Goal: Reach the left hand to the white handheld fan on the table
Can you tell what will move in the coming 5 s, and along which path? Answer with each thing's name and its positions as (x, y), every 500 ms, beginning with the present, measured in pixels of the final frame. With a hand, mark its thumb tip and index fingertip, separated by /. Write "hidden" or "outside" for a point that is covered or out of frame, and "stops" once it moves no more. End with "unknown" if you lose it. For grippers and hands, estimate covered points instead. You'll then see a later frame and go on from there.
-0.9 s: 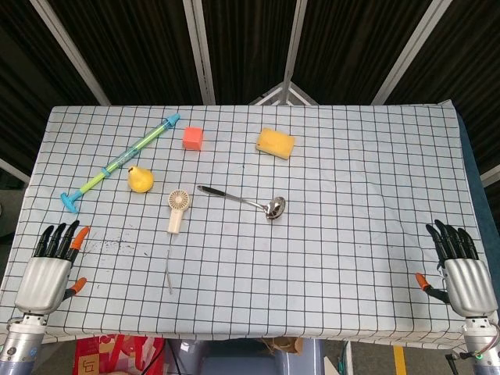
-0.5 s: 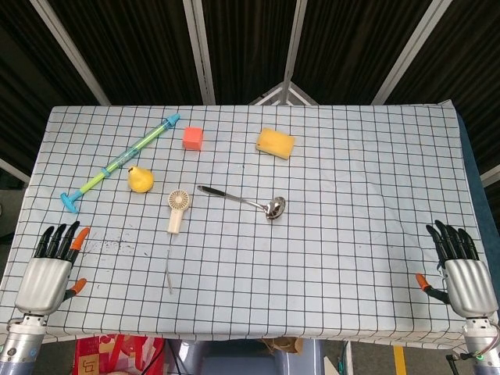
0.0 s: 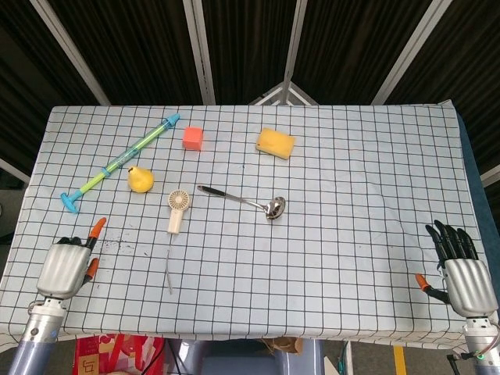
left robot hand: (97, 259)/(105, 219) (134, 244)/(143, 210) (155, 241)/(165, 208) (162, 240)/(174, 209) (162, 242)/(174, 211) (164, 241)/(175, 211) (164, 239)/(175, 209) stops

